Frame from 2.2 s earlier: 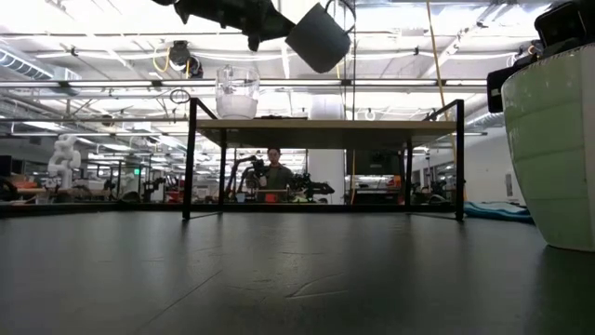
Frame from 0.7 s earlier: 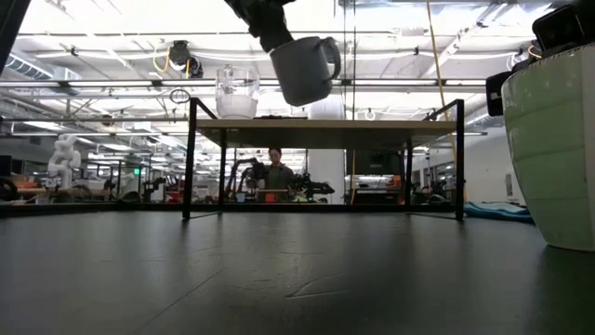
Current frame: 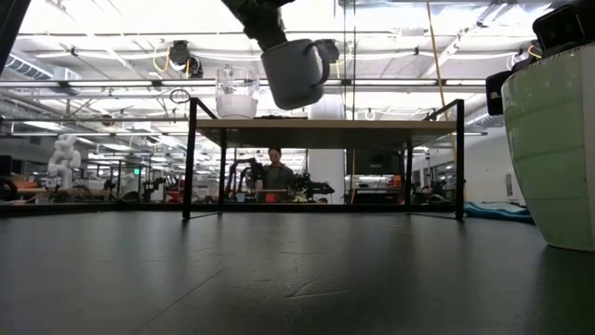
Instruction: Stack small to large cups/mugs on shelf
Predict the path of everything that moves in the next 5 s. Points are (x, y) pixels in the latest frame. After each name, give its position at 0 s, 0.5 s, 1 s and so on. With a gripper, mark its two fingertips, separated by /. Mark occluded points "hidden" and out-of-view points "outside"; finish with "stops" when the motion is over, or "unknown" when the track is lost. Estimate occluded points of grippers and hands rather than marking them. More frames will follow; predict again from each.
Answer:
gray mug: (295, 74) (293, 76) (296, 82) (300, 88) (303, 90) (306, 90) (308, 90) (309, 90) (306, 90) stops
left gripper: (280, 61)/(275, 63) (279, 62)/(274, 65) (283, 70)/(278, 72) (287, 77)/(282, 79) (291, 79)/(286, 81) (295, 79)/(291, 81) (298, 78)/(293, 80) (299, 78)/(295, 80) (301, 80)/(290, 79) (303, 82)/(286, 79) (303, 83)/(282, 79)

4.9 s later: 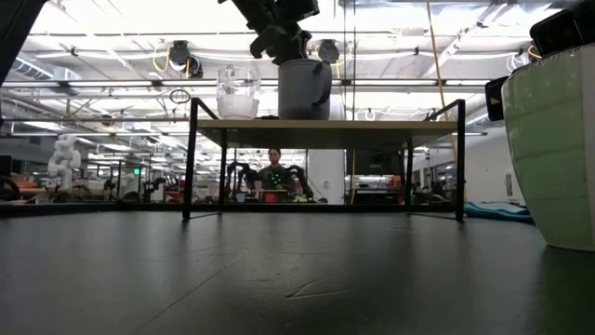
clear mug: (237, 93) (237, 93) (236, 93) (236, 93) (236, 93) (236, 93) (238, 92) (241, 89) (244, 87) (234, 106) (190, 179)
left gripper: (303, 83)/(283, 79) (302, 84)/(280, 79) (300, 85)/(276, 80) (299, 85)/(273, 79) (299, 85)/(274, 79) (299, 85)/(274, 79) (302, 87)/(272, 78) (306, 91)/(271, 77) (311, 94)/(272, 75) (320, 83)/(284, 68) outside

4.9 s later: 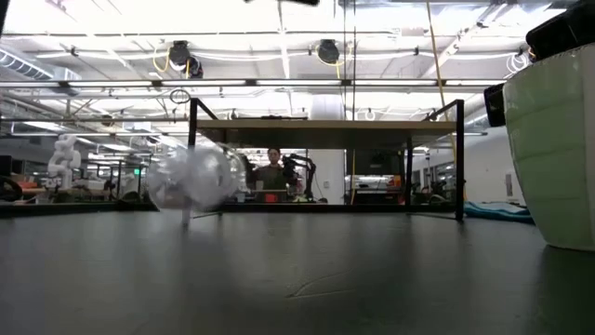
clear mug: (193, 178) (174, 185) (155, 192) (148, 195) stops
left gripper: outside outside outside outside (239, 47)/(232, 43) (189, 63)/(182, 62) (167, 105)/(161, 105) (164, 114)/(159, 114) (168, 99)/(162, 100) (158, 110)/(153, 110) (139, 145)/(133, 146)

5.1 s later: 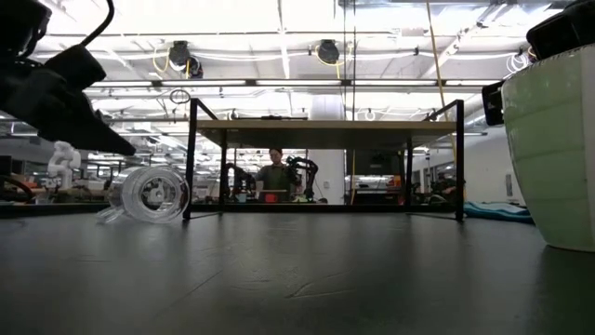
clear mug: (148, 195) (148, 195) (148, 195) (148, 195) (151, 195) (156, 195) (170, 195) (179, 193) (180, 179) (193, 128) (215, 80)
left gripper: (135, 152)/(129, 153) (130, 161)/(125, 162) (125, 169)/(121, 170) (127, 171)/(122, 171) (133, 168)/(127, 175) (136, 176)/(131, 179) (147, 181)/(142, 183) (155, 185)/(151, 187) (156, 171)/(153, 174) (167, 119)/(163, 124) (189, 73)/(185, 79)

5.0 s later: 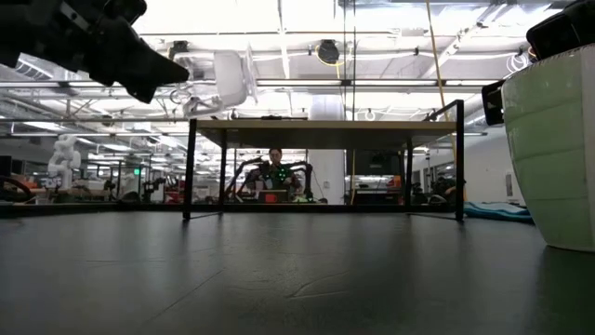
clear mug: (215, 80) (219, 48) (234, 17) (237, 21) (241, 33) (248, 58) (242, 83) (241, 88) (244, 87) (259, 80) (323, 42)
left gripper: (189, 73)/(185, 79) (198, 42)/(194, 47) (218, 8)/(215, 13) (222, 11)/(219, 15) (229, 21)/(226, 25) (239, 43)/(235, 45) (238, 66)/(234, 66) (238, 69)/(234, 69) (239, 67)/(235, 67) (252, 64)/(249, 64) (315, 28)/(312, 31)

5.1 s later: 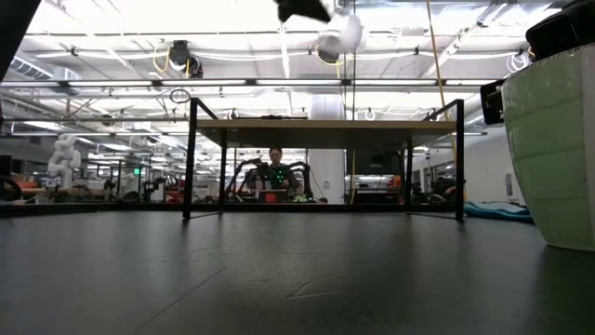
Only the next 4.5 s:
clear mug: (338, 33) (318, 55) (298, 78) (279, 83) (275, 77) (268, 86) (260, 92) (257, 89) (256, 89) (249, 94)
left gripper: (330, 20)/(327, 22) (311, 43)/(308, 45) (293, 66)/(289, 67) (275, 70)/(271, 70) (267, 62)/(263, 62) (259, 70)/(256, 70) (250, 79)/(246, 79) (246, 75)/(242, 75) (242, 75)/(239, 75) (236, 83)/(232, 83)

